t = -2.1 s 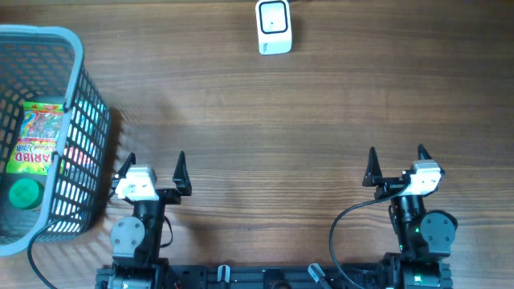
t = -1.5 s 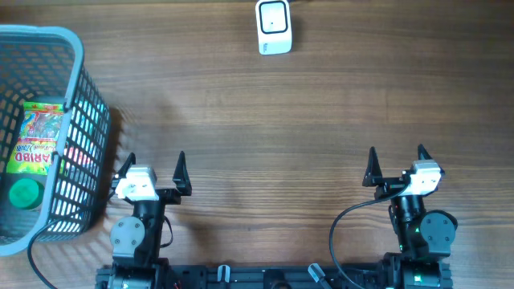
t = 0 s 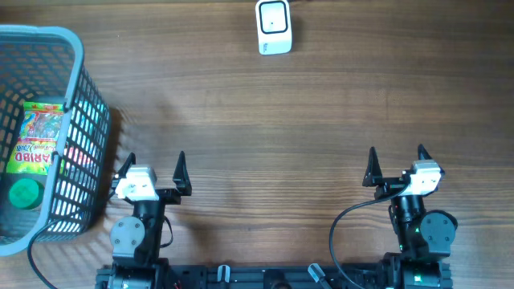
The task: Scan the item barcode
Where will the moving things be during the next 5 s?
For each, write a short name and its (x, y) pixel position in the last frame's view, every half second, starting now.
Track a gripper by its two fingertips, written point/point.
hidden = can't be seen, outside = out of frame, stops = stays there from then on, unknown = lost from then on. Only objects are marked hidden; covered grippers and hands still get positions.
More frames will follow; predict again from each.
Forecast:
green-lidded jar: (27, 193) (27, 193) (27, 193) hidden (27, 193) (27, 193) hidden hidden (32, 140) (159, 55) (276, 136)
robot's left gripper: (136, 154)/(180, 154) (144, 152)/(187, 156) (134, 99)/(184, 105) (31, 83)/(70, 42) (10, 194)/(5, 146) (31, 215)/(25, 173) (33, 221)/(28, 183) (45, 217)/(41, 195) outside (199, 60)/(224, 49) (264, 134)/(286, 141)

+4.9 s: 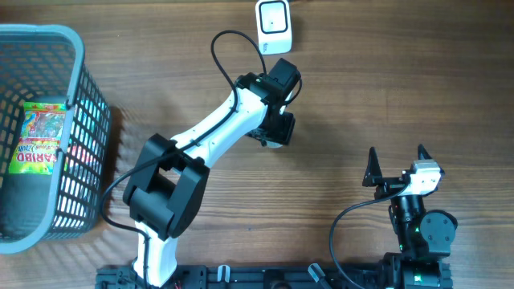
teal wipes packet: (88, 119) (88, 119) (88, 119) (88, 119) (86, 119) (122, 90) (168, 53) (300, 106) (324, 135) stops
robot's left gripper: (265, 134)/(286, 139) (257, 131)/(293, 146) outside/(3, 49) (54, 145)/(65, 106) (75, 145)/(90, 112) (56, 119)/(56, 118) (161, 73)/(161, 73) (314, 120)/(314, 120) (318, 141)/(321, 140) (303, 41)/(348, 21) (19, 148)/(17, 86)

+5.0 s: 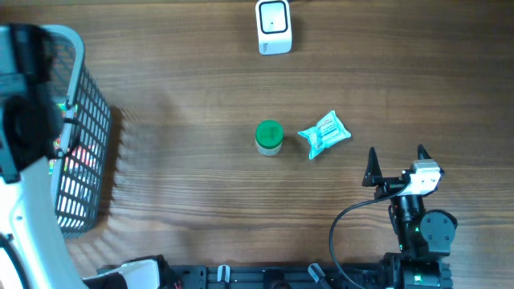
small pink packet: (80, 156) (80, 156) (80, 156) hidden (79, 100) (184, 149) (247, 178) stops
Haribo candy bag: (40, 138) (40, 138) (40, 138) hidden hidden hidden (45, 138) (47, 139) (49, 140) (61, 142) (83, 144)
robot's left gripper: (19, 148)/(17, 86) (40, 166)/(32, 124) (82, 168)/(88, 132) (92, 166)/(94, 153) (80, 118)/(89, 101) (239, 184)/(252, 179) (90, 104)/(140, 63) outside (47, 159)/(59, 125) (26, 120)/(26, 120) outside

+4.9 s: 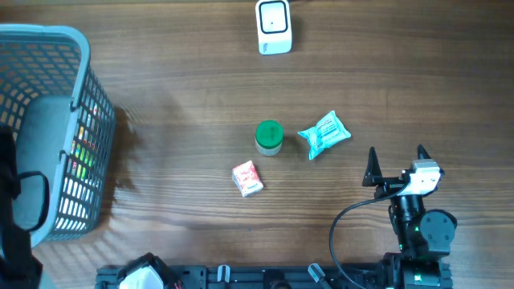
Haribo candy bag: (83, 144) (83, 144) (83, 144) (80, 146) (83, 90) (196, 129) (216, 140) stops
grey plastic basket: (43, 138) (43, 138) (43, 138) (43, 138) (43, 138) (43, 138) (43, 138) (43, 138) (43, 138) (43, 139) (47, 148)
robot's left gripper: outside (17, 142)/(9, 91) (72, 159)/(75, 119) (88, 144)/(88, 143) (86, 103)/(86, 103) (219, 136)/(219, 136) (122, 77)/(165, 39) outside (33, 188)/(48, 149) (66, 204)/(78, 170) (85, 209)/(85, 209)

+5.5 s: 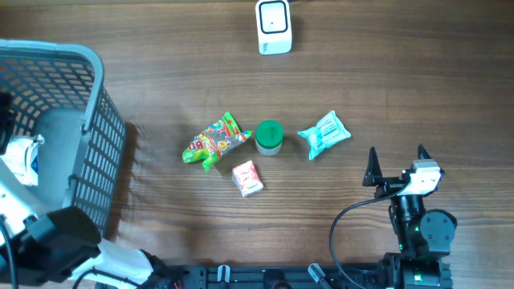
white pouch with blue label: (19, 159) (113, 116) (337, 196) (387, 222) (394, 225) stops
robot's left gripper: (9, 136)/(10, 136) (47, 75)/(47, 75) (267, 98)/(267, 98) (260, 87)/(260, 87) outside outside outside/(14, 118) outside outside outside (90, 176)/(150, 182)

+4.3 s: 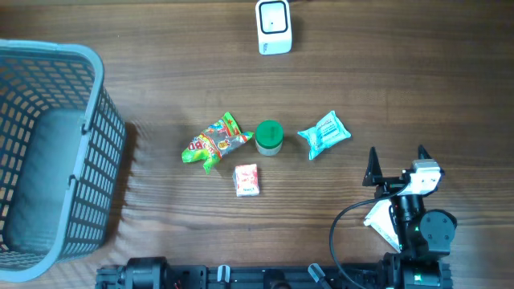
teal wipes packet: (324, 135) (324, 135) (324, 135) (324, 135) (324, 135) (324, 135) (322, 139) (319, 144) (321, 146) (322, 143) (322, 141)
robot's left gripper: outside (23, 267)/(101, 280) (146, 160)/(190, 168) (160, 187)/(198, 191) (161, 191)/(199, 195) stops
robot's right gripper: (373, 148)/(417, 146) (373, 148)/(418, 146) (373, 148)/(417, 146) (365, 149)/(402, 149) (361, 127)/(395, 132) (327, 113)/(352, 139) (315, 106)/(329, 132) (320, 137)/(321, 138) (311, 127)/(339, 149) (308, 131)/(336, 147) (315, 138)/(319, 140)

